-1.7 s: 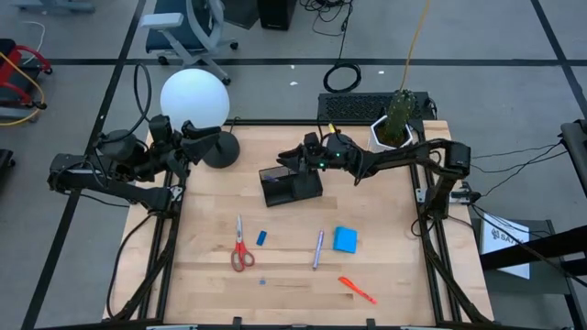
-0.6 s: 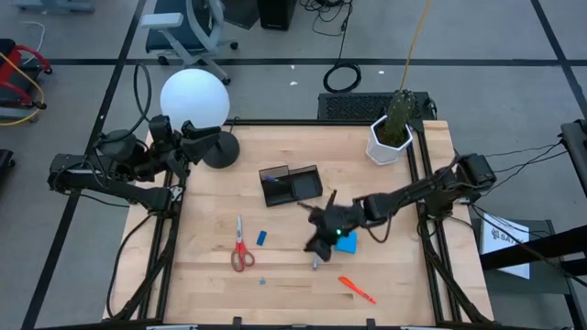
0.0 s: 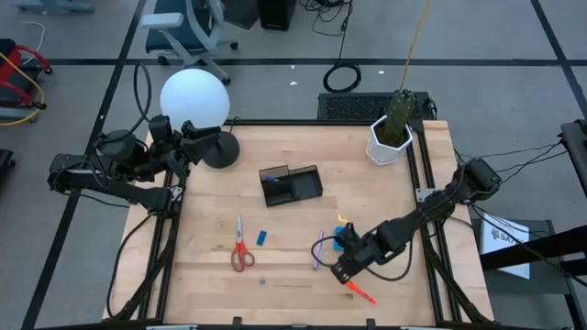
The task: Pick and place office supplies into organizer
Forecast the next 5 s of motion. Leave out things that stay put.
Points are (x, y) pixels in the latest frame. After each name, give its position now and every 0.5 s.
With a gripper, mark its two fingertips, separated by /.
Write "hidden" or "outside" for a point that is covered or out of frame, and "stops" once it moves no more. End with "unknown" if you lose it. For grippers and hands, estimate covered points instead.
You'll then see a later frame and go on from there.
robot's right gripper: (341, 266)/(345, 262) (353, 276)/(357, 271) (360, 293)/(363, 287) (354, 292)/(356, 287) (354, 291)/(357, 286) (355, 291)/(357, 286) (356, 290)/(356, 289) (350, 283)/(350, 283) (352, 283)/(353, 280) (354, 285)/(356, 274) (353, 282)/(354, 273)

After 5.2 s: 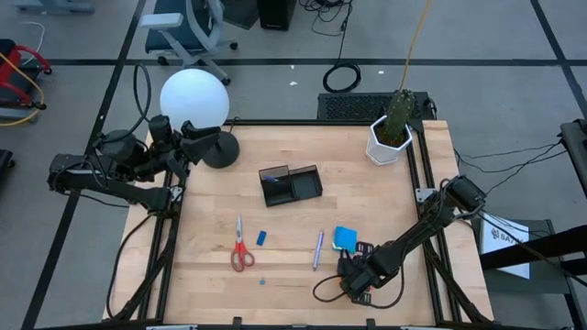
orange pen: hidden hidden hidden (344, 272) (316, 240) (292, 197) (286, 169) (284, 156) (281, 160) (279, 163) (278, 168)
robot's right gripper: (353, 280)/(354, 272) (354, 274)/(355, 269) (352, 273)/(352, 272) (343, 264)/(344, 263) (317, 238)/(318, 237) (291, 196)/(292, 195) (286, 159)/(286, 158) (281, 155)/(281, 155) (281, 156)/(281, 155) (277, 162)/(277, 161) (276, 164)/(278, 161)

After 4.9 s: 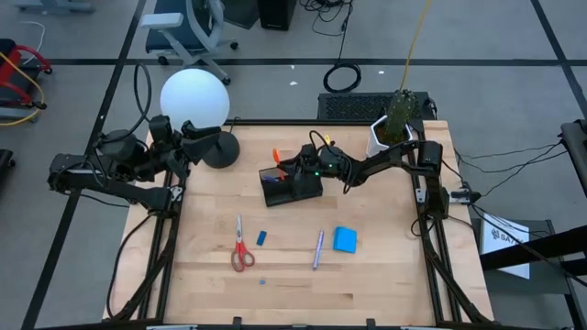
orange pen: (279, 166) (273, 179) stops
robot's right gripper: (276, 164)/(278, 161) (276, 169)/(278, 165) (284, 176)/(285, 171) (302, 198)/(302, 193) (303, 211)/(306, 206) (331, 227)/(337, 225) (312, 224)/(317, 221) (306, 231)/(311, 232) (312, 235)/(315, 236) (317, 248)/(321, 248) (317, 252)/(321, 252)

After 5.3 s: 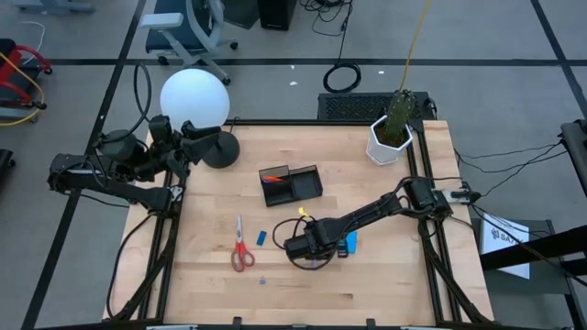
lavender pen: (318, 249) (318, 250) hidden hidden hidden (281, 191) (278, 184) (283, 174) (283, 179) stops
robot's left gripper: (220, 127)/(219, 134) (220, 127)/(219, 134) (220, 127)/(219, 134) (220, 127)/(219, 134) (220, 127)/(219, 134) (220, 128)/(219, 134) (220, 128)/(219, 134) (223, 130)/(222, 137) (258, 161)/(258, 170) (273, 167)/(273, 175) (285, 170)/(284, 177)
robot's right gripper: (314, 256)/(317, 256) (315, 256)/(316, 256) (313, 254)/(314, 253) (308, 244)/(309, 244) (299, 212)/(300, 211) (279, 190)/(280, 189) (281, 191)/(281, 190) (283, 177)/(283, 176) (282, 182)/(282, 182) (283, 189)/(283, 188) (283, 189)/(283, 188)

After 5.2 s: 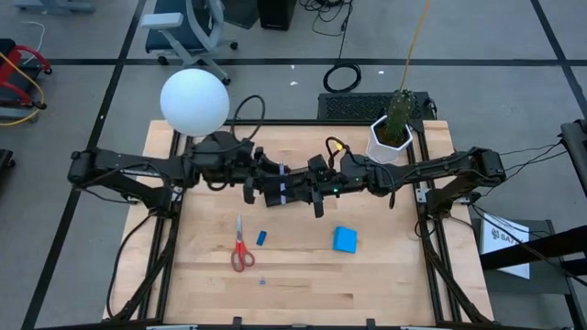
lavender pen: (283, 182) (280, 180) (273, 172) (269, 161) (271, 159) (279, 163) (279, 170) (277, 174) stops
robot's left gripper: (290, 170)/(288, 178) (290, 168)/(290, 170) (280, 161)/(281, 163) (274, 148)/(275, 150) (277, 149)/(278, 151) (288, 157)/(288, 158) (285, 152)/(289, 159) (284, 155)/(286, 165) (267, 172)/(268, 182) (256, 195)/(256, 204) (254, 202)/(257, 210)
robot's right gripper: (282, 189)/(282, 188) (282, 188)/(282, 186) (287, 176)/(287, 174) (294, 163)/(294, 162) (294, 166)/(294, 165) (294, 170)/(294, 168) (294, 174)/(294, 172) (294, 174)/(294, 172) (294, 159)/(294, 157) (297, 142)/(297, 140) (301, 141)/(302, 140)

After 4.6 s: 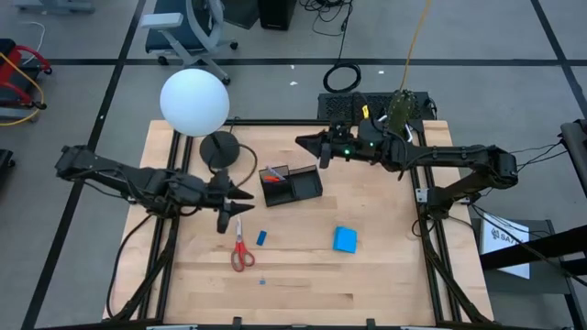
robot's left gripper: (254, 197)/(254, 206) (256, 206)/(260, 213) (254, 235)/(260, 239) (261, 231)/(268, 233) (265, 232)/(271, 235) (267, 231)/(274, 234) (250, 233)/(258, 237) (258, 232)/(266, 236) stops
robot's right gripper: (297, 138)/(298, 137) (305, 144)/(306, 143) (326, 139)/(327, 137) (328, 140)/(329, 138) (326, 144)/(327, 142) (332, 164)/(332, 162) (363, 199)/(364, 197) (349, 178)/(349, 176) stops

